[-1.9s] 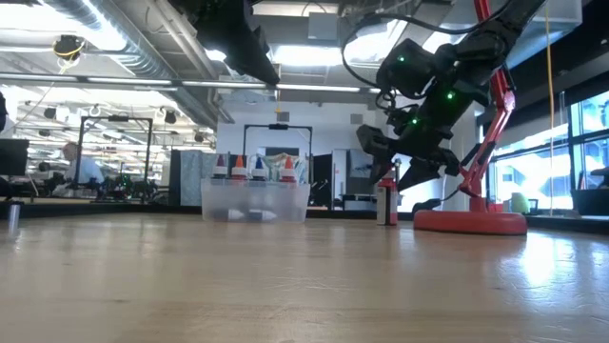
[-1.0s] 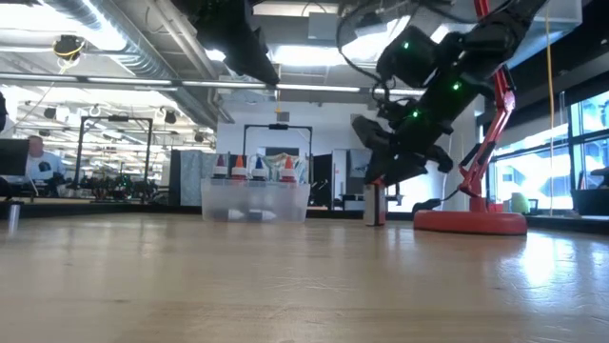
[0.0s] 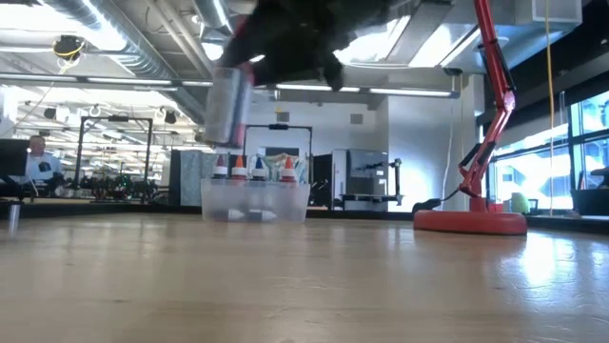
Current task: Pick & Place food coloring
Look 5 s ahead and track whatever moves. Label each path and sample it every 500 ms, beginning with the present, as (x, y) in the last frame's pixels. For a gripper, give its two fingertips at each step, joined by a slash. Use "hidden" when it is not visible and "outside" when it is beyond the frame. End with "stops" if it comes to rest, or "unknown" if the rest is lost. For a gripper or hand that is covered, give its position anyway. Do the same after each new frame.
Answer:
pink-capped food coloring bottle: (231, 88) (207, 143) (202, 161) (202, 164) (203, 169) (204, 171) (204, 171) (204, 171) (208, 164) (214, 156) (234, 141)
robot's left gripper: outside outside outside outside outside outside (231, 62)/(225, 37) (231, 97)/(212, 76) (220, 155)/(195, 145) (215, 163)/(198, 157) (246, 94)/(245, 89)
robot's right gripper: (225, 65)/(240, 82) (193, 134)/(211, 145) (190, 142)/(210, 153) (189, 141)/(216, 154) (278, 56)/(284, 76) (374, 50)/(376, 71) (378, 57)/(386, 80) (379, 61)/(387, 83) (379, 61)/(387, 83) (381, 63)/(388, 85) (384, 70)/(391, 89)

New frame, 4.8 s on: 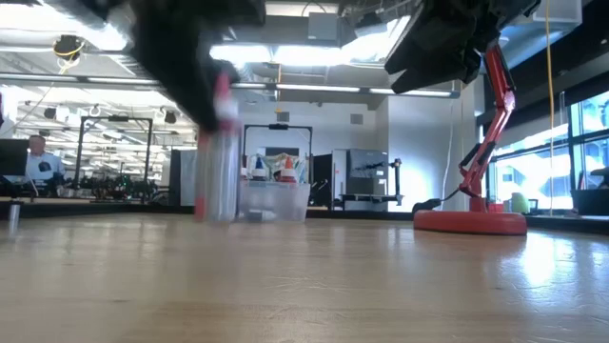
pink-capped food coloring bottle: (218, 152) (258, 126) (277, 141) (276, 179) (272, 188) stops
robot's left gripper: (225, 145)/(214, 139) (268, 88)/(269, 88) (273, 140)/(274, 142) (278, 168)/(279, 172) (276, 177)/(279, 182) (273, 175)/(276, 181) (268, 172)/(272, 179) (265, 158)/(270, 169) (265, 79)/(274, 69) (209, 17)/outside (190, 52)/(186, 24)
robot's right gripper: (386, 72)/(393, 91) (377, 70)/(388, 89) (371, 77)/(384, 95) (367, 81)/(382, 98) (368, 82)/(382, 99) (367, 81)/(382, 98) (366, 80)/(381, 98) (366, 79)/(381, 97) (395, 64)/(400, 87) outside/(434, 20) outside

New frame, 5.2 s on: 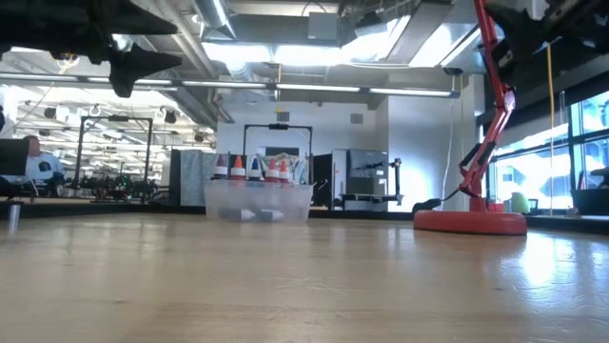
robot's left gripper: (184, 59)/(179, 31) (172, 81)/(171, 57) (163, 91)/(162, 69) (162, 99)/(160, 80) stops
robot's right gripper: outside/(484, 5) outside/(490, 22) outside/(489, 32) (518, 6)/(488, 39) (515, 15)/(490, 46) (502, 55)/(483, 76) (502, 62)/(483, 82) stops

